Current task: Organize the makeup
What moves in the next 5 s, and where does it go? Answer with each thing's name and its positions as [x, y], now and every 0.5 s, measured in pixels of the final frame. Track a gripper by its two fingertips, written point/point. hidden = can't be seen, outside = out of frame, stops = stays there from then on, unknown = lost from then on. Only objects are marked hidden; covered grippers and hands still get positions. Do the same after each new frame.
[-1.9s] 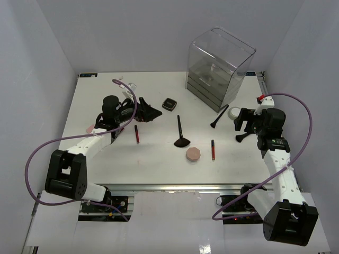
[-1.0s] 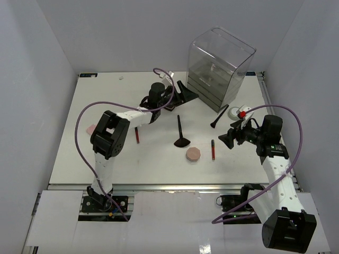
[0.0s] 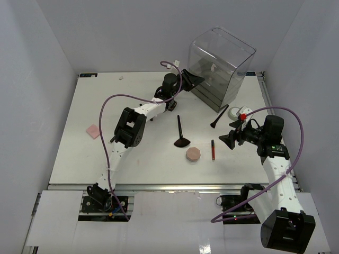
robot's left gripper: [202, 80]/[204, 79] [203, 80]/[204, 79] [198, 84]/[199, 83] [195, 81]/[195, 81] [194, 80]/[195, 79] [195, 80]/[195, 79] [195, 80]/[195, 79] [195, 80]/[195, 80] [195, 79]/[195, 79] [195, 80]/[195, 79] [184, 86]/[190, 83]
robot's right gripper: [219, 136]/[229, 124] [220, 136]/[229, 124] [220, 136]/[230, 124] [220, 125]/[231, 114] [222, 103]/[232, 98] [217, 92]/[226, 89] [217, 87]/[223, 85] [217, 83]/[222, 82] [215, 85]/[220, 84] [217, 87]/[218, 86] [216, 88]/[216, 88]

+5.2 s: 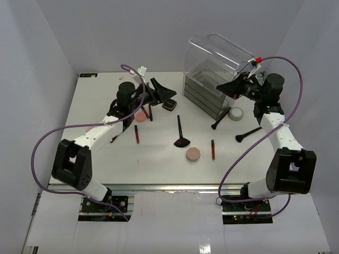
round pink puff: [141, 117] [141, 117] [141, 117] [141, 117] [141, 117] [147, 111] [167, 98] [195, 88] [203, 77] [214, 86] [226, 99]
dark red lip gloss tube: [150, 113] [150, 113] [150, 113] [150, 113] [152, 112] [156, 112] [159, 111] [162, 111] hidden hidden hidden
robot's left gripper: [168, 95]/[175, 92] [134, 118]/[147, 114] [130, 113]/[145, 112] [132, 118]/[146, 119] [135, 116]/[146, 118] [137, 115]/[147, 115] [173, 100]/[180, 98] [195, 87]/[200, 86] [201, 76]/[208, 76] [200, 78]/[209, 78] [195, 89]/[205, 89]

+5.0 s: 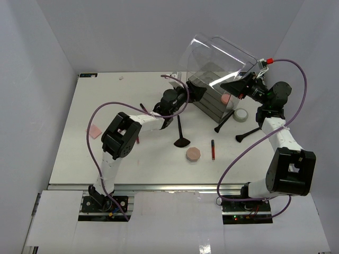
robot's left gripper: [196, 89]/[206, 88] [192, 84]/[202, 84] [193, 80]/[203, 80] [194, 80]/[203, 80] [193, 78]/[202, 79] [192, 79]/[201, 80] [191, 79]/[200, 80] [191, 79]/[199, 80] [190, 79]/[199, 79] [191, 74]/[200, 75] [193, 67]/[201, 67]
robot's right gripper: [221, 84]/[221, 84] [221, 87]/[221, 87] [219, 92]/[222, 90] [217, 108]/[224, 99] [202, 136]/[206, 119] [191, 157]/[193, 142] [188, 159]/[192, 144] [190, 162]/[195, 147] [192, 162]/[195, 149] [196, 136]/[198, 123] [205, 112]/[207, 99]

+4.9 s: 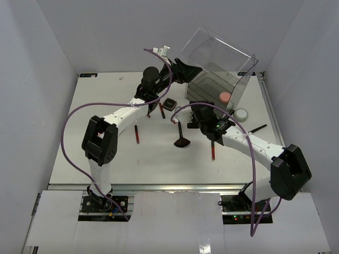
robot's left gripper: [193, 67]/[201, 68] [193, 62]/[202, 63] [193, 62]/[202, 62] [193, 62]/[202, 62] [193, 62]/[202, 62] [194, 61]/[202, 61] [194, 61]/[202, 61] [194, 61]/[202, 61] [193, 61]/[201, 61] [191, 63]/[199, 63] [190, 62]/[198, 62]
robot's right gripper: [204, 116]/[206, 102] [213, 99]/[215, 87] [219, 94]/[221, 82] [220, 94]/[223, 79] [219, 96]/[221, 81] [206, 112]/[207, 94] [220, 146]/[226, 129] [242, 131]/[255, 127] [238, 109]/[251, 109] [235, 112]/[249, 114] [233, 114]/[247, 116]

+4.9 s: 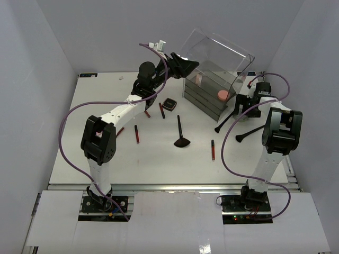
round white powder jar: [241, 115] [241, 115] [241, 119] [237, 129] hidden hidden hidden hidden hidden [204, 69] [203, 69]
robot's right gripper: [233, 114]/[247, 116] [234, 115]/[247, 116] [235, 120]/[248, 121] [232, 133]/[244, 126] [207, 143]/[209, 127] [205, 104]/[208, 89] [212, 93]/[214, 80] [219, 94]/[220, 80] [218, 94]/[219, 79] [205, 113]/[206, 96] [212, 103]/[218, 88]

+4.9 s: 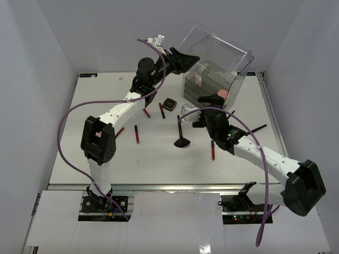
dark red lip gloss tube: [162, 111] [162, 111] [162, 111] [162, 111] [162, 111] [162, 111] [158, 112] [153, 113] hidden hidden [151, 113]
robot's left gripper: [191, 58]/[199, 57] [190, 65]/[198, 64] [177, 80]/[187, 80] [161, 94]/[174, 95] [163, 96]/[176, 100] [163, 98]/[176, 104] [164, 100]/[174, 105] [167, 103]/[178, 106] [187, 93]/[194, 94] [204, 85]/[210, 86] [208, 79]/[215, 80]
robot's right gripper: [210, 111]/[214, 95] [215, 95]/[222, 80] [216, 89]/[224, 76] [215, 90]/[223, 76] [215, 90]/[223, 76] [214, 90]/[223, 77] [214, 90]/[223, 76] [214, 90]/[223, 76] [214, 90]/[223, 76] [214, 89]/[224, 75] [214, 87]/[225, 73]

